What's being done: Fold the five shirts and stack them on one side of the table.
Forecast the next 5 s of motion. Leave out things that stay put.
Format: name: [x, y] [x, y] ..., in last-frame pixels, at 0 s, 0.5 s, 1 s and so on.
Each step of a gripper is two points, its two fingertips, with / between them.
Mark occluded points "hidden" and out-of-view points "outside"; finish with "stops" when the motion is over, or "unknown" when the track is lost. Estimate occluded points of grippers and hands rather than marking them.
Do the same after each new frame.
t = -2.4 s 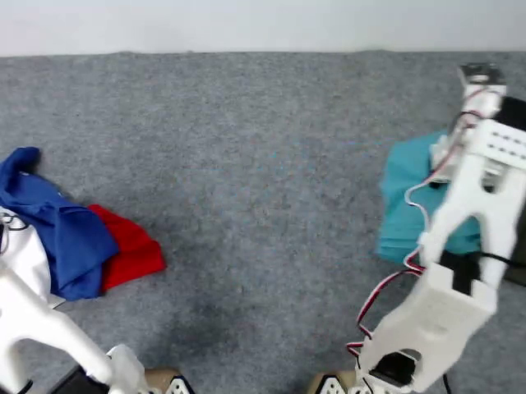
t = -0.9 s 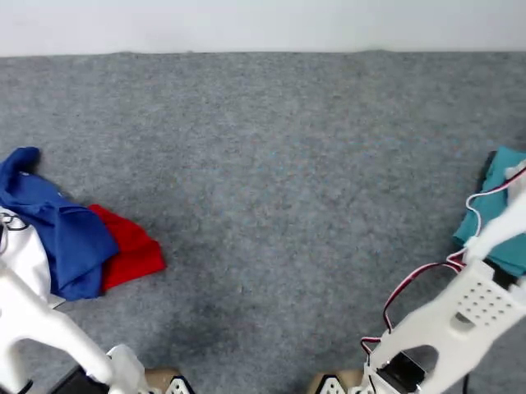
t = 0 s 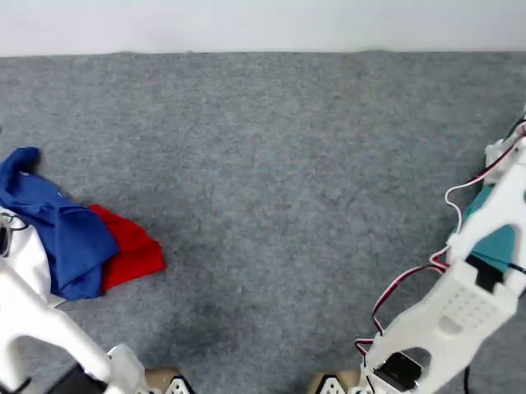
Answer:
blue shirt: [54, 227] [58, 222] [61, 217] [88, 202] hidden [95, 160] stops
white printed shirt: [21, 263] [18, 248] [14, 233] [25, 209] [120, 165] [54, 199] [34, 225] [36, 245] [38, 260] [39, 267] [39, 267]
red shirt: [115, 250] [114, 250] [114, 250] [112, 244] [131, 225] [92, 215] [80, 217] [80, 221] stops
left gripper: outside outside outside outside [25, 66]/[33, 66] outside outside outside outside [109, 231]/[83, 211] [182, 200]/[160, 182]
right gripper: [498, 179]/[516, 185] [469, 210]/[486, 215] [439, 242]/[455, 245] [415, 268]/[430, 270] [409, 285]/[424, 287] stops

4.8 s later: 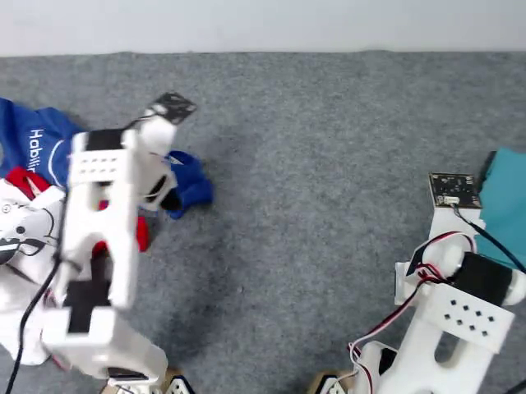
blue shirt: [93, 160] [93, 160] [132, 150] [262, 150] [297, 169] [267, 190] [262, 199] [257, 202] [254, 203] stops
left gripper: [176, 205]/[148, 182] [192, 193]/[178, 181] [232, 137]/[225, 130] [309, 83]/[303, 76] [277, 104]/[271, 98] [193, 185]/[187, 178] [166, 230]/[157, 220] [163, 246]/[147, 230] [156, 251]/[140, 235] [148, 248]/[136, 237] [139, 246]/[132, 238]
right gripper: [408, 289]/[422, 291] [408, 289]/[422, 291] [408, 289]/[422, 291] [408, 289]/[422, 291] [405, 292]/[419, 294] [393, 293]/[408, 294] [386, 292]/[401, 292] stops

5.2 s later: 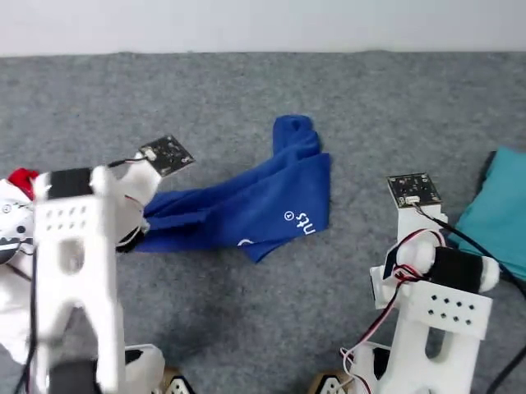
blue shirt: [250, 203] [229, 206] [212, 209] [209, 212] [207, 215] [206, 215] [210, 207] [238, 185] [270, 200] [250, 228] [255, 227]
left gripper: [136, 245]/[130, 238] [111, 251]/[104, 246] [93, 257]/[85, 254] [97, 262]/[89, 259] [102, 267]/[93, 264] [103, 267]/[95, 264] [90, 250]/[82, 248] [41, 168]/[33, 162] [8, 113]/[2, 105] outside [69, 113]/[61, 106]
right gripper: [386, 292]/[401, 292] [350, 259]/[366, 253] [314, 231]/[332, 220] [282, 218]/[296, 209] [251, 205]/[260, 199] [233, 186]/[239, 181] [270, 138]/[276, 133] [379, 83]/[389, 78] [479, 106]/[490, 102] [497, 151]/[507, 148] [440, 146]/[450, 144]

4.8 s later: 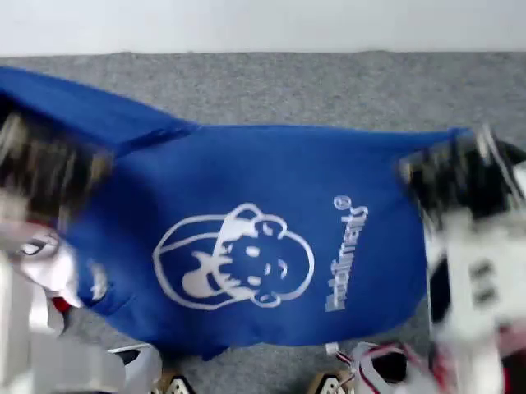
blue shirt: [242, 223] [273, 231] [273, 194] [279, 174] [276, 200] [277, 220] [279, 230] stops
left gripper: [12, 107]/[3, 98] [155, 123]/[148, 117] [171, 76]/[164, 69] [191, 64]/[184, 57] [178, 103]/[172, 97] [173, 169]/[168, 163] [175, 235]/[169, 226] [172, 240]/[163, 227] [163, 215]/[150, 201] [174, 205]/[161, 191] [184, 206]/[174, 194]
right gripper: [468, 141]/[480, 140] [396, 154]/[404, 151] [390, 107]/[398, 103] [396, 98]/[404, 95] [396, 159]/[403, 155] [405, 193]/[412, 188] [417, 200]/[424, 194] [413, 200]/[424, 192] [399, 194]/[416, 183] [384, 198]/[403, 187] [380, 201]/[396, 192]

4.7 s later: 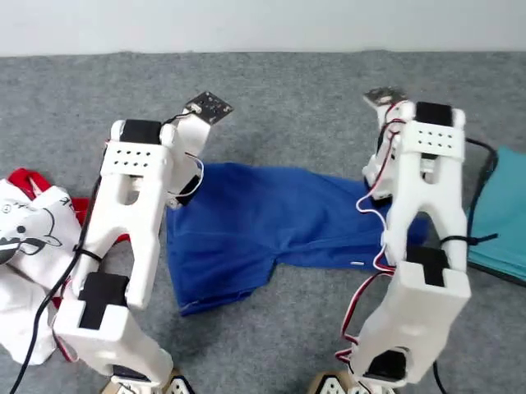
blue shirt: [279, 230] [279, 230] [279, 230] [281, 229] [285, 225] [289, 222] stops
left gripper: [184, 205]/[173, 192] [183, 206]/[174, 196] [183, 208]/[176, 200] [182, 209]/[177, 202] [182, 209]/[177, 202] [182, 209]/[177, 202] [186, 212]/[179, 204] [212, 259]/[211, 251] [202, 292]/[202, 284] [198, 292]/[199, 284] [204, 288]/[205, 279]
right gripper: [378, 202]/[396, 192] [381, 200]/[396, 193] [384, 198]/[395, 193] [388, 194]/[396, 191] [393, 186]/[401, 184] [398, 179]/[406, 177] [387, 184]/[395, 181] [392, 194]/[400, 191] [400, 197]/[408, 194] [393, 187]/[401, 184] [387, 178]/[396, 175]

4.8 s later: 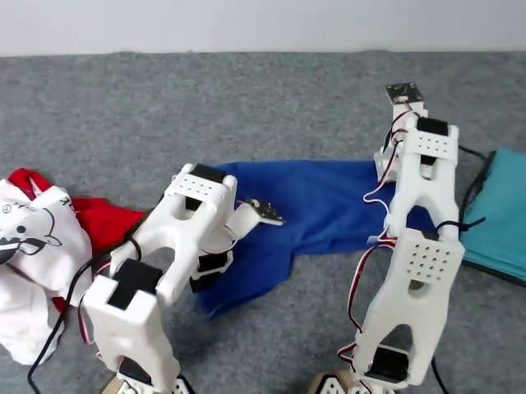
left gripper: [199, 289]/[200, 281] [211, 286]/[212, 278] [223, 283]/[224, 274] [219, 284]/[220, 276] [203, 276]/[203, 268] [165, 250]/[161, 243] [93, 244]/[86, 239] [66, 254]/[59, 251] [39, 264]/[31, 263] stops
right gripper: [386, 179]/[394, 176] [389, 176]/[397, 173] [391, 173]/[400, 170] [395, 165]/[403, 163] [393, 159]/[401, 156] [375, 164]/[387, 158] [341, 192]/[353, 182] [293, 252]/[300, 236] [245, 312]/[247, 291] [227, 293]/[229, 284] [222, 248]/[225, 242]

